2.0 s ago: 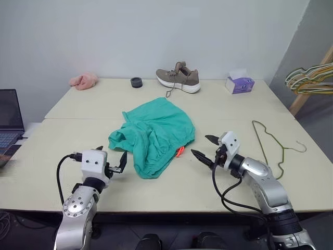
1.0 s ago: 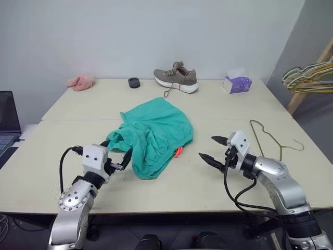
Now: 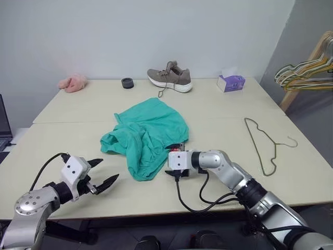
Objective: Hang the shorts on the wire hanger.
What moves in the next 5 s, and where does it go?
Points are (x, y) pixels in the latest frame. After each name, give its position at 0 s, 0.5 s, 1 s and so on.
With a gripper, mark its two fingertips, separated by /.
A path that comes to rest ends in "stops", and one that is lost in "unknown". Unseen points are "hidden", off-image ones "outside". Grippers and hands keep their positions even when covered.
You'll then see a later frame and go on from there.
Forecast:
green shorts: (147, 136) (144, 134) (142, 132) (142, 132) (140, 133) (144, 135) (157, 140) (159, 140) (162, 140) stops
olive green wire hanger: (266, 145) (264, 144) (262, 144) (263, 143) (261, 142) (258, 141) (247, 137) (249, 138) (251, 138) stops
left gripper: (104, 159)/(119, 174) (112, 164)/(126, 180) (120, 165)/(132, 183) (133, 161)/(144, 179) (141, 165)/(147, 174) (163, 165)/(165, 168) (197, 159)/(200, 165) (180, 158)/(188, 177) (141, 154)/(150, 174) (131, 155)/(140, 176) (132, 150)/(143, 168)
right gripper: (165, 148)/(164, 171) (160, 150)/(159, 170) (159, 151)/(158, 171) (164, 156)/(166, 179) (177, 150)/(177, 174) (192, 146)/(192, 171) (202, 153)/(203, 178) (194, 156)/(195, 180) (186, 161)/(190, 179) (190, 171)/(195, 183) (188, 170)/(192, 177)

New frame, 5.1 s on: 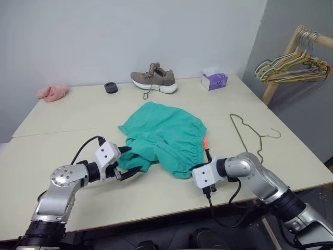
green shorts: (164, 140) (162, 137) (161, 140) (160, 150) (166, 113) (140, 50) (150, 137) (155, 147) (159, 155) (160, 156) (147, 161)
olive green wire hanger: (253, 139) (251, 138) (250, 138) (251, 137) (252, 137) (256, 137) (263, 141) (264, 141) (266, 142) (269, 143) (255, 137)
left gripper: (132, 148)/(143, 166) (131, 147)/(142, 161) (127, 153)/(135, 162) (119, 161)/(119, 165) (143, 126)/(144, 129) outside (104, 166)/(104, 169) (113, 172)/(115, 186) (123, 170)/(129, 193) (140, 139)/(152, 158) (163, 131)/(171, 153)
right gripper: (188, 170)/(191, 176) (188, 155)/(189, 160) (195, 153)/(196, 158) (205, 160)/(206, 165) (194, 88)/(194, 91) (171, 29)/(172, 33) (183, 156)/(184, 159) (185, 159)/(191, 176) (194, 155)/(199, 180) (229, 120)/(214, 133) (262, 140)/(246, 148)

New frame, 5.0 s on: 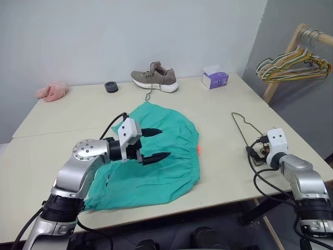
olive green wire hanger: (255, 137) (256, 138) (256, 138) (261, 136) (217, 133) (175, 132) (168, 136) (171, 137) (180, 144) (184, 152) (207, 152)
left gripper: (163, 131)/(171, 153) (164, 133)/(172, 154) (167, 129)/(175, 152) (166, 129)/(175, 151) (152, 127)/(161, 145) (139, 130)/(148, 143) (147, 152)/(149, 159) (151, 155)/(152, 159) (156, 158)/(157, 162) (157, 162)/(158, 166) (144, 149)/(150, 159)
right gripper: (262, 140)/(246, 148) (268, 142)/(250, 146) (260, 152)/(255, 154) (263, 155)/(260, 159) (235, 144)/(234, 148) (206, 134)/(207, 137) (200, 136)/(200, 139) (196, 136)/(197, 150) (205, 140)/(203, 160) (203, 165)/(202, 168) (220, 172)/(219, 174)

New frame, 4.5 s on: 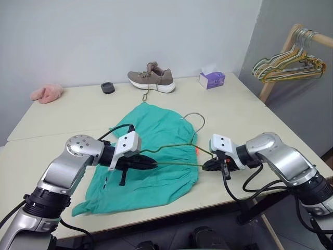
green shorts: (145, 163) (144, 163) (144, 162) (144, 162) (144, 161) (143, 161) (143, 161) (144, 158) (143, 157) (139, 160) (135, 165)
olive green wire hanger: (184, 152) (207, 152) (230, 152) (235, 155) (235, 155) (226, 153) (214, 151) (201, 140) (191, 129) (181, 128) (171, 134)
left gripper: (157, 162)/(158, 166) (144, 149)/(150, 159) (131, 136)/(142, 153) (136, 151)/(145, 169) (137, 154)/(146, 173) (139, 153)/(147, 172) (139, 152)/(148, 172) (139, 152)/(149, 171) (134, 121)/(146, 141) (135, 102)/(144, 122) (144, 125)/(147, 145)
right gripper: (203, 165)/(202, 168) (220, 172)/(219, 174) (236, 178)/(235, 180) (241, 182)/(240, 184) (242, 181)/(241, 183) (232, 179)/(231, 181) (219, 176)/(218, 178) (204, 164)/(203, 166) (200, 149)/(199, 152) (197, 145)/(196, 147) (192, 144)/(192, 146)

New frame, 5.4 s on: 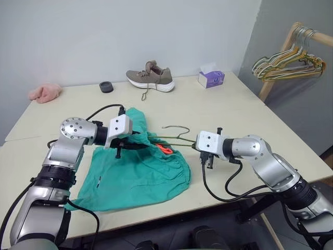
green shorts: (132, 167) (135, 170) (136, 168) (137, 167) (141, 162) (164, 159) (166, 163) (165, 164) (166, 165) (166, 166) (166, 168)
olive green wire hanger: (169, 139) (174, 134) (175, 124) (176, 113) (173, 99) (168, 107) (163, 129) (161, 130) (160, 139) (166, 142) (171, 146)
left gripper: (142, 133)/(149, 146) (153, 147)/(155, 149) (155, 141)/(157, 143) (157, 133)/(159, 135) (157, 122)/(158, 124) (151, 135)/(152, 137) (142, 154)/(143, 156) (136, 152)/(137, 154) (133, 157)/(133, 159) (139, 161)/(139, 163) (145, 165)/(146, 167)
right gripper: (192, 145)/(191, 147) (196, 141)/(196, 155) (193, 153)/(193, 165) (184, 171)/(184, 176) (181, 169)/(181, 171) (210, 142)/(210, 144) (215, 143)/(215, 146) (215, 141)/(215, 143) (216, 140)/(216, 142) (215, 142)/(210, 152) (214, 144)/(204, 162)

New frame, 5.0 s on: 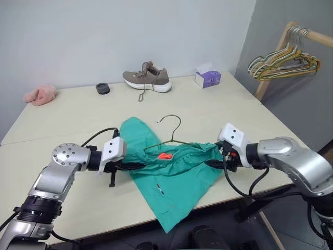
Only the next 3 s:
green shorts: (166, 168) (168, 168) (169, 168) (193, 156) (251, 146) (310, 133) (318, 155)
olive green wire hanger: (171, 146) (172, 144) (173, 141) (212, 123) hidden hidden hidden
left gripper: (145, 165)/(146, 167) (143, 153)/(147, 159) (139, 137)/(148, 148) (125, 124)/(136, 139) (186, 107)/(200, 127) (242, 85)/(259, 108) (251, 84)/(269, 108)
right gripper: (214, 144)/(204, 162) (206, 147)/(200, 158) (199, 152)/(198, 154) (228, 146)/(227, 148) outside outside outside

